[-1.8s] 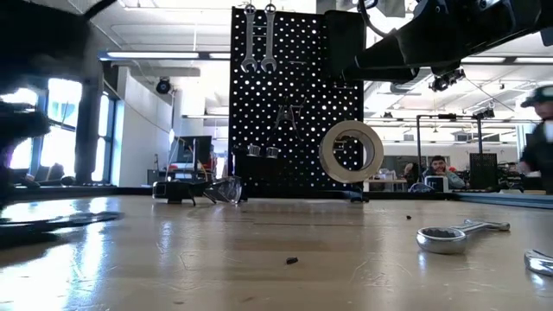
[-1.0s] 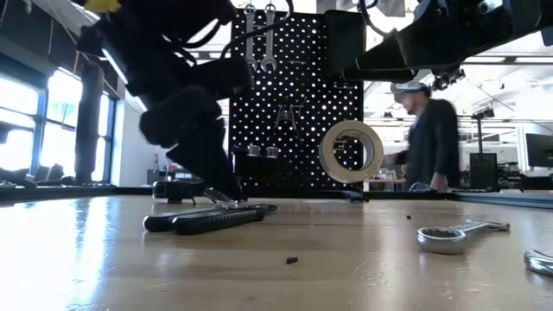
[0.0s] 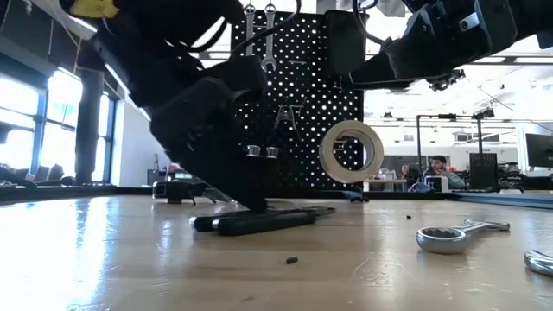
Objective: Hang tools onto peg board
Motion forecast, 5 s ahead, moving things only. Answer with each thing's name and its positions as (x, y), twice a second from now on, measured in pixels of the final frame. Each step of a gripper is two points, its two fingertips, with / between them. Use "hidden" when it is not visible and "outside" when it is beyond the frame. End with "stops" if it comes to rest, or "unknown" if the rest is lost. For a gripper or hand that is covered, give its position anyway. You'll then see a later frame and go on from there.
black-handled pliers: (262, 219) (282, 219) (286, 218) (289, 217) (289, 217) (289, 217) (289, 217) (289, 217) (289, 217) (289, 217) (298, 217)
robot's left gripper: (242, 228)/(245, 236) (273, 215)/(272, 223) (278, 211)/(277, 218) (285, 202)/(286, 207) (257, 176)/(251, 178) (248, 180)/(239, 182) (225, 198)/(214, 203) (228, 201)/(221, 206) (225, 195)/(220, 192) (257, 165)/(257, 157) (280, 199)/(283, 197)
robot's right gripper: (347, 88)/(339, 93) (362, 148)/(350, 145) (344, 167)/(330, 167) (332, 140)/(322, 142) (330, 140)/(322, 142) (332, 143)/(323, 144) (331, 140)/(321, 141) (333, 137)/(322, 138) (324, 140)/(312, 134) (315, 213)/(299, 194) (332, 231)/(312, 208)

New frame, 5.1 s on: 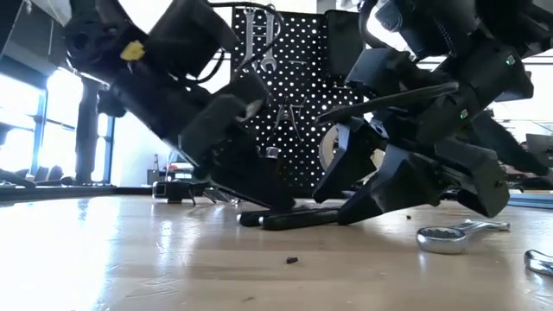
black-handled pliers: (300, 217) (300, 215) (292, 215) (286, 214) (284, 214) (284, 214) (282, 214) (286, 213) (294, 212) (304, 211) (304, 211)
silver combination wrench: (460, 235) (397, 230) (383, 228) (382, 228) (382, 228) (382, 228) (382, 228) (382, 228) (382, 228) (388, 230) (389, 231)
robot's left gripper: (280, 215)/(284, 215) (282, 236)/(286, 238) (285, 225)/(288, 225) (282, 199)/(283, 197) (277, 197)/(278, 194) (269, 200)/(271, 201) (259, 212)/(262, 217) (258, 210)/(261, 219) (258, 210)/(262, 221) (260, 205)/(262, 218) (257, 192)/(255, 201)
robot's right gripper: (330, 232)/(311, 210) (304, 221)/(296, 200) (310, 194)/(306, 183) (324, 190)/(316, 185) (319, 185)/(306, 182) (316, 223)/(299, 216) (325, 232)/(308, 226) (330, 238)/(314, 231) (330, 241)/(318, 235) (341, 221)/(330, 218) (346, 206)/(333, 204)

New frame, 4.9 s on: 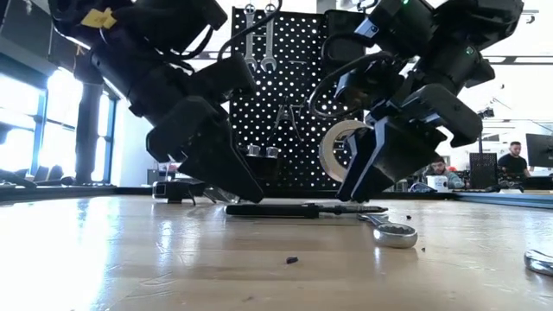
black-handled pliers: (304, 211) (304, 211) (304, 211) (301, 211) (302, 211) (315, 197) (328, 183) (326, 146) (321, 103) (316, 60) hidden
robot's left gripper: (259, 190)/(259, 199) (261, 197)/(258, 203) (268, 217)/(265, 223) (270, 214)/(268, 219) (271, 213)/(269, 218) (276, 206)/(274, 213) (291, 184)/(288, 194) (293, 139)/(287, 154) (286, 76)/(277, 94) (289, 47)/(284, 67) (284, 6)/(290, 19)
robot's right gripper: (349, 209)/(336, 207) (326, 204)/(315, 199) (328, 241)/(320, 232) (327, 236)/(323, 231) (323, 193)/(321, 192) (335, 188)/(331, 184) (366, 119)/(362, 123) (391, 97)/(385, 103) (393, 47)/(385, 61) (398, 19)/(390, 35) outside

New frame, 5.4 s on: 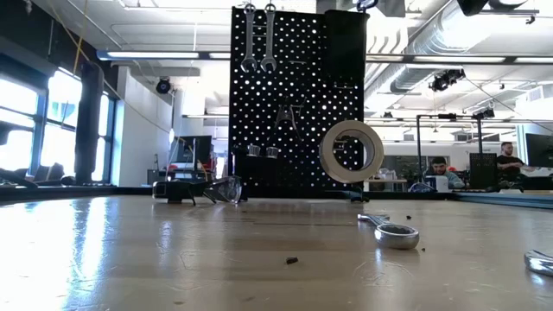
black-handled pliers: hidden (294, 29) hidden hidden hidden hidden hidden (296, 4) (326, 10) (334, 27) (342, 45)
robot's left gripper: outside (282, 31)/(296, 36) (269, 53)/(286, 55) (258, 25)/(274, 32) outside outside outside outside/(303, 15) (308, 1)/(298, 23) (305, 17)/(289, 37) (299, 43)/(276, 63)
robot's right gripper: outside outside/(414, 4) outside/(413, 8) outside/(411, 10) outside/(411, 10) outside outside outside outside (360, 22)/(354, 43) (308, 34)/(304, 57)

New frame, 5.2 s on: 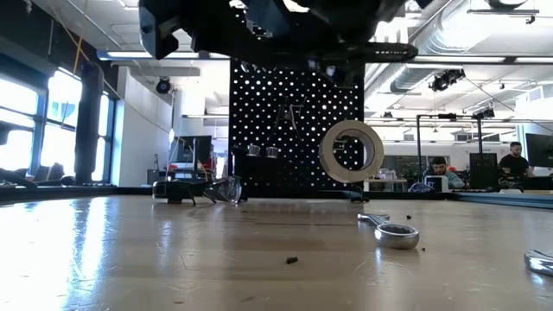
black-handled pliers: (346, 52) (345, 62) (350, 64) (363, 10) hidden (332, 1) (331, 2) (330, 3) (328, 5) (332, 8) (341, 16)
robot's left gripper: (298, 43)/(277, 63) (294, 41)/(272, 63) (281, 28)/(261, 57) outside/(252, 11) (235, 5)/(230, 19) (219, 19)/(212, 33) (213, 31)/(205, 45) (213, 29)/(205, 43) (213, 29)/(205, 43) (213, 29)/(205, 43) (216, 25)/(208, 39)
robot's right gripper: (290, 55)/(289, 74) (274, 69)/(274, 74) (304, 63)/(304, 65) outside outside outside outside outside (313, 4)/(315, 4) (313, 5)/(316, 5) outside

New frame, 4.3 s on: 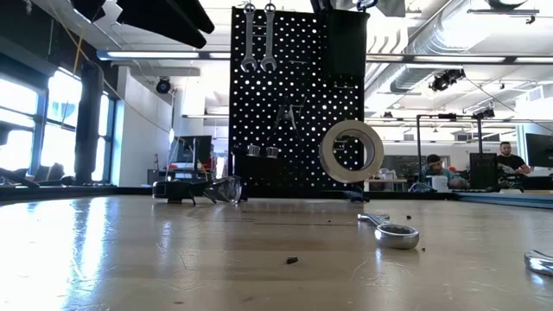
black-handled pliers: (328, 5) (337, 13) (345, 19) hidden hidden hidden hidden hidden hidden hidden hidden
silver combination wrench: (391, 232) (391, 232) (391, 232) (391, 232) (391, 232) (391, 232) (391, 232) (339, 225) (320, 208) (318, 223) (318, 228)
robot's left gripper: (213, 29)/(205, 43) (215, 27)/(207, 41) (216, 25)/(209, 40) (218, 28)/(210, 41) (215, 47)/(189, 36) (297, 143)/(287, 136) (343, 192)/(349, 184) (339, 234)/(345, 228) (329, 231)/(330, 229) (300, 190)/(296, 188) (288, 196)/(277, 194)
robot's right gripper: (313, 5)/(315, 5) (314, 3)/(322, 2) outside outside outside (465, 10)/(429, 31) (431, 224)/(406, 218) (369, 253)/(354, 246) (334, 222)/(324, 218) (353, 188)/(342, 184) (357, 215)/(338, 206)

